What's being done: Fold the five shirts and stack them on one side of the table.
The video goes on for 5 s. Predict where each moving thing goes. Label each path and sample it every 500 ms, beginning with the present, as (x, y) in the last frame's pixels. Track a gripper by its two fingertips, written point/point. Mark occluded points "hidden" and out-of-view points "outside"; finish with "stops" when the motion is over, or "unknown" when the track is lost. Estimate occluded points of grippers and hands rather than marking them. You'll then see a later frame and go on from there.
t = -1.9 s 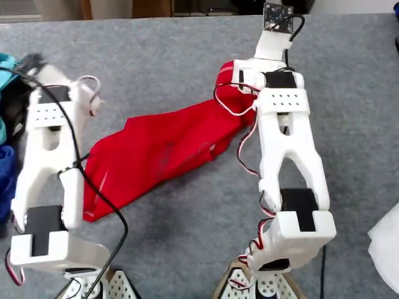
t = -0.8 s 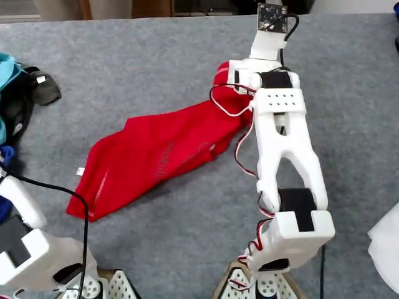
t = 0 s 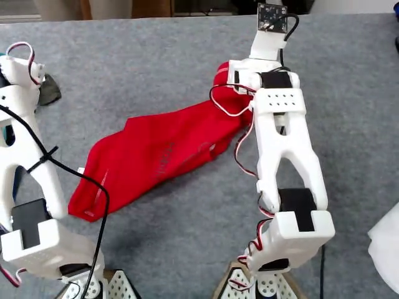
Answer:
red T-shirt: (165, 148) (165, 148) (165, 148) (165, 148) (165, 149) (164, 146) (166, 134) (171, 132) (168, 134) (167, 132) (164, 127)
left gripper: (9, 111)/(30, 100) (44, 109)/(64, 98) (86, 116)/(107, 107) (121, 123)/(140, 116) (122, 125)/(135, 121) (121, 117)/(125, 115) (106, 80)/(115, 74) (95, 81)/(119, 68) (107, 108)/(129, 98) (109, 104)/(123, 98) (105, 90)/(109, 88)
right gripper: (240, 78)/(244, 78) (240, 78)/(244, 78) (240, 78)/(244, 78) (240, 78)/(244, 78) (239, 78)/(244, 78) (239, 77)/(244, 77) (241, 61)/(245, 62) (242, 39)/(246, 41) (233, 47)/(237, 49) stops

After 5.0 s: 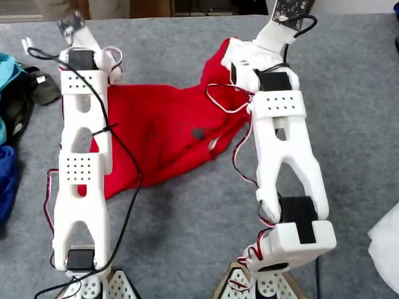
red T-shirt: (164, 127) (159, 111) (157, 116) (162, 138) (171, 156) (193, 202) (171, 151) (167, 121) (162, 103) (164, 123) (163, 139)
left gripper: (105, 90)/(109, 88) (95, 63)/(100, 60) (74, 80)/(80, 77) (49, 136)/(54, 133) (6, 168)/(12, 167) (0, 188)/(4, 187) (61, 91)/(66, 88) (66, 59)/(70, 56) (62, 52)/(66, 49) (67, 85)/(72, 83) (71, 117)/(76, 116)
right gripper: (233, 47)/(237, 49) (240, 30)/(244, 32) (247, 40)/(253, 41) (258, 64)/(264, 65) (308, 81)/(315, 82) (370, 117)/(380, 121) (264, 30)/(270, 31) (250, 7)/(255, 8) (246, 9)/(251, 10) (245, 43)/(250, 43) (240, 93)/(245, 93)

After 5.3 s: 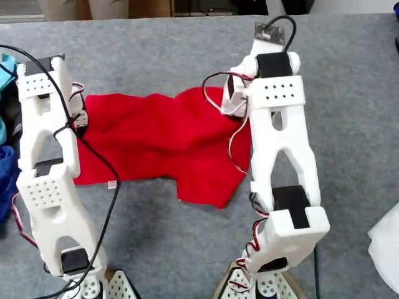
left gripper: (75, 136)/(80, 135) (74, 152)/(79, 151) (75, 163)/(80, 162) (72, 165)/(80, 163) (68, 169)/(88, 163) (78, 163)/(102, 156) (80, 160)/(104, 152) (70, 163)/(93, 154) stops
right gripper: (234, 118)/(239, 118) (236, 153)/(241, 152) (239, 165)/(244, 164) (242, 174)/(248, 173) (239, 174)/(250, 174) (227, 162)/(237, 161) (209, 157)/(217, 155) (195, 164)/(202, 162) (196, 163)/(202, 162) stops

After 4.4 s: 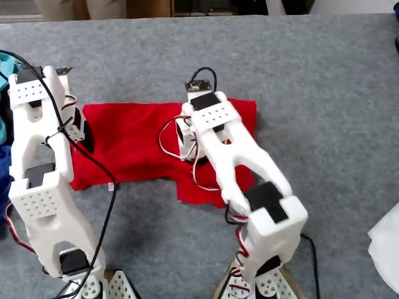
left gripper: (70, 163)/(93, 154) (70, 163)/(93, 154) (70, 163)/(93, 154) (70, 163)/(93, 154) (70, 163)/(93, 154) (70, 163)/(93, 154) (70, 163)/(93, 154) (70, 163)/(93, 154) (65, 155)/(88, 146) (70, 146)/(93, 138) (101, 133)/(125, 126)
right gripper: (197, 164)/(203, 163) (196, 161)/(202, 160) (196, 158)/(201, 157) (196, 162)/(201, 160) (193, 177)/(198, 175) (193, 177)/(198, 176) (205, 157)/(210, 156) (211, 173)/(216, 172) (197, 184)/(202, 182) (191, 181)/(196, 179) (210, 138)/(215, 137)

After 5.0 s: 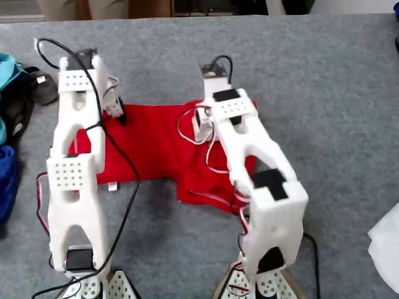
left gripper: (101, 133)/(125, 126) (101, 135)/(125, 129) (99, 139)/(123, 133) (92, 144)/(115, 138) (94, 144)/(117, 138) (94, 144)/(116, 139) (88, 147)/(107, 143) (83, 150)/(97, 146) (86, 155)/(96, 152) (97, 161)/(106, 159) (96, 161)/(105, 159)
right gripper: (210, 138)/(215, 137) (233, 133)/(238, 132) (253, 125)/(258, 125) (262, 112)/(267, 112) (250, 109)/(255, 109) (237, 108)/(242, 108) (224, 114)/(229, 113) (211, 119)/(216, 118) (203, 128)/(208, 127) (212, 138)/(217, 137) (257, 133)/(262, 134)

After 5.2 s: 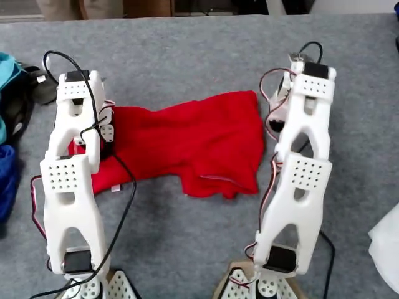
left gripper: (96, 161)/(104, 159) (91, 159)/(98, 158) (95, 179)/(103, 179) (95, 188)/(103, 189) (86, 181)/(94, 181) (70, 162)/(83, 159) (45, 167)/(55, 168) (41, 240)/(50, 240) (36, 240)/(45, 238) (37, 235)/(47, 232) (35, 232)/(45, 227)
right gripper: (274, 131)/(279, 133) (255, 130)/(260, 130) (228, 150)/(233, 149) (211, 169)/(216, 167) (204, 178)/(209, 176) (217, 161)/(222, 159) (239, 173)/(242, 169) (241, 207)/(242, 196) (229, 208)/(231, 191) (223, 207)/(224, 189) (226, 205)/(227, 194)

